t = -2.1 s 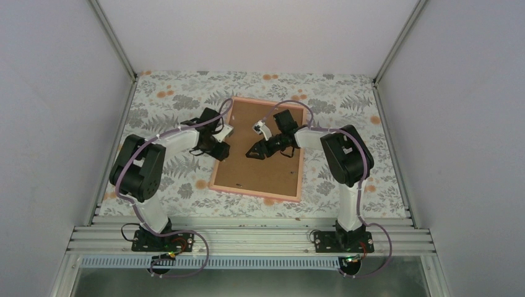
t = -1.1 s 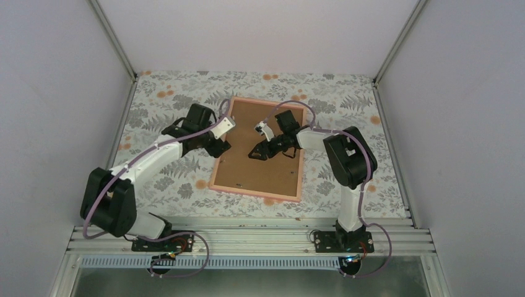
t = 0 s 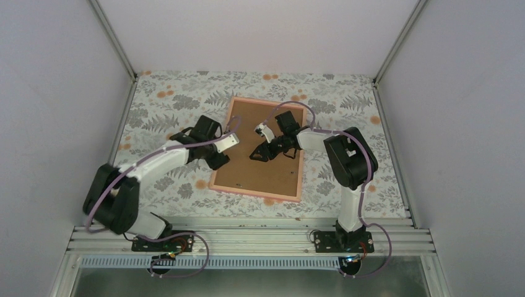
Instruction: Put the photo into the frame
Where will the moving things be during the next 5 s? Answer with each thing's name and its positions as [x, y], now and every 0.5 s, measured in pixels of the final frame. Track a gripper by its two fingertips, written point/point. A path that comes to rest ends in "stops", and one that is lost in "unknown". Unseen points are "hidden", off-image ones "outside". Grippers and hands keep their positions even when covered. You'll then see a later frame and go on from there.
pink picture frame: [262, 147] [262, 147] [262, 147] [262, 147] [262, 147] [262, 147] [262, 147] [262, 147] [261, 147] [259, 149] [255, 158]
robot's left gripper: [219, 147]/[228, 161] [235, 177]/[233, 195] [239, 185]/[236, 197] [238, 187]/[237, 196] [227, 109]/[237, 119] [224, 110]/[236, 114] [223, 115]/[235, 118] [226, 117]/[234, 119] [227, 114]/[235, 117] [227, 115]/[230, 116] [221, 122]/[227, 125]
robot's right gripper: [251, 157]/[257, 153] [251, 157]/[257, 153] [252, 157]/[257, 153] [252, 157]/[257, 153] [252, 150]/[259, 145] [253, 131]/[260, 128] [253, 129]/[261, 126] [253, 130]/[260, 127] [253, 130]/[260, 127] [254, 132]/[261, 128] [252, 141]/[259, 137]

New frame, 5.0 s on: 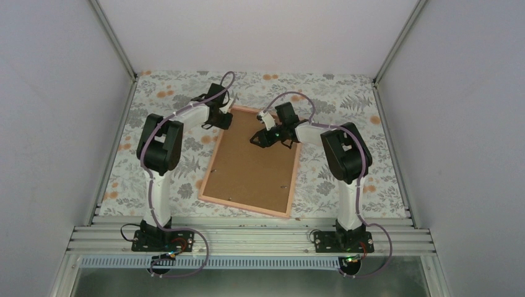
robot's left gripper: [222, 122]/[227, 124] [220, 119]/[229, 124] [239, 128]/[246, 135] [241, 132]/[247, 139] [241, 132]/[246, 138] [241, 132]/[246, 138] [241, 132]/[246, 137] [241, 132]/[246, 137] [240, 132]/[246, 137] [240, 131]/[246, 137] [277, 157]/[279, 169]
robot's right gripper: [252, 141]/[259, 137] [270, 102]/[281, 94] [273, 121]/[282, 113] [273, 121]/[282, 113] [274, 117]/[278, 113] [274, 119]/[285, 111] [294, 131]/[311, 123] [288, 142]/[305, 137] [291, 139]/[301, 136] [294, 137]/[300, 136] [293, 134]/[298, 133]

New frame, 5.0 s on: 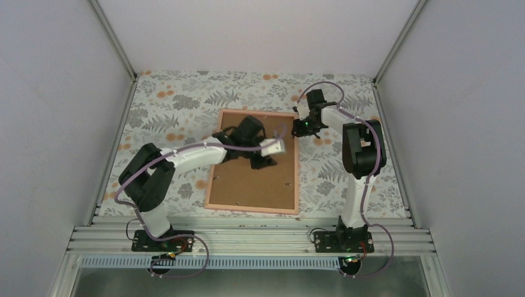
robot's left gripper: [274, 152]/[276, 163] [278, 167]/[279, 175] [260, 158]/[262, 165] [255, 161]/[257, 167] [253, 159]/[255, 165] [252, 157]/[254, 164] [252, 157]/[254, 163] [251, 156]/[253, 162] [249, 154]/[252, 162] [265, 207]/[261, 220] [267, 211]/[264, 220]
robot's right gripper: [293, 134]/[298, 133] [293, 138]/[305, 135] [291, 165]/[306, 150] [288, 178]/[303, 162] [289, 182]/[303, 165] [293, 184]/[304, 167] [297, 188]/[308, 169] [300, 188]/[308, 172] [299, 187]/[309, 170] [305, 159]/[323, 145] [314, 136]/[335, 129]

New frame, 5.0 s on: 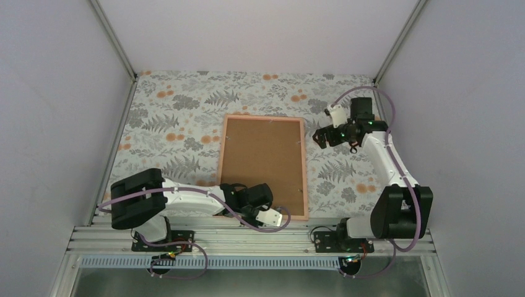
pink picture frame: [262, 166] [261, 150] [260, 150] [263, 144] [268, 135] [274, 123] [292, 73] [263, 91] [259, 133] [258, 145] [258, 148]
robot's left gripper: [267, 211]/[264, 220] [263, 198]/[263, 202] [265, 193]/[266, 197] [268, 193]/[268, 197] [266, 186]/[267, 190] [253, 120]/[263, 147] [194, 83]/[218, 96] [165, 79]/[192, 85] [158, 82]/[185, 87] [164, 97]/[189, 102] [175, 109]/[197, 117]
robot's right gripper: [314, 137]/[335, 130] [310, 140]/[326, 141] [308, 140]/[315, 151] [294, 147]/[298, 159] [295, 145]/[296, 147] [305, 116]/[307, 117] [319, 75]/[323, 73] [285, 101]/[287, 96] [271, 153]/[271, 147] [269, 184]/[268, 163] [265, 166]/[271, 141]

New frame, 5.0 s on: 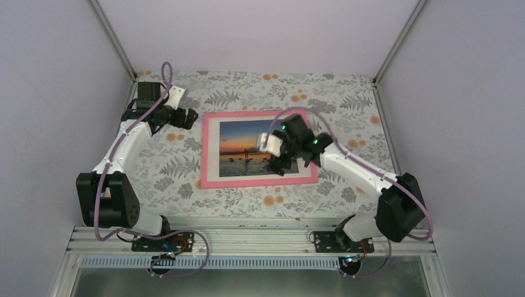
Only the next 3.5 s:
robot's left gripper: [174, 107]/[197, 115] [186, 132]/[203, 139] [189, 140]/[201, 142] [197, 141]/[202, 142] [198, 144]/[201, 145] [190, 143]/[205, 146] [155, 90]/[178, 99] [145, 125]/[170, 130]
robot's right gripper: [264, 168]/[269, 143] [300, 137]/[314, 131] [307, 134]/[316, 136] [305, 145]/[309, 147] [305, 153]/[309, 155] [304, 150]/[314, 153] [332, 112]/[347, 110] [333, 140]/[349, 140]

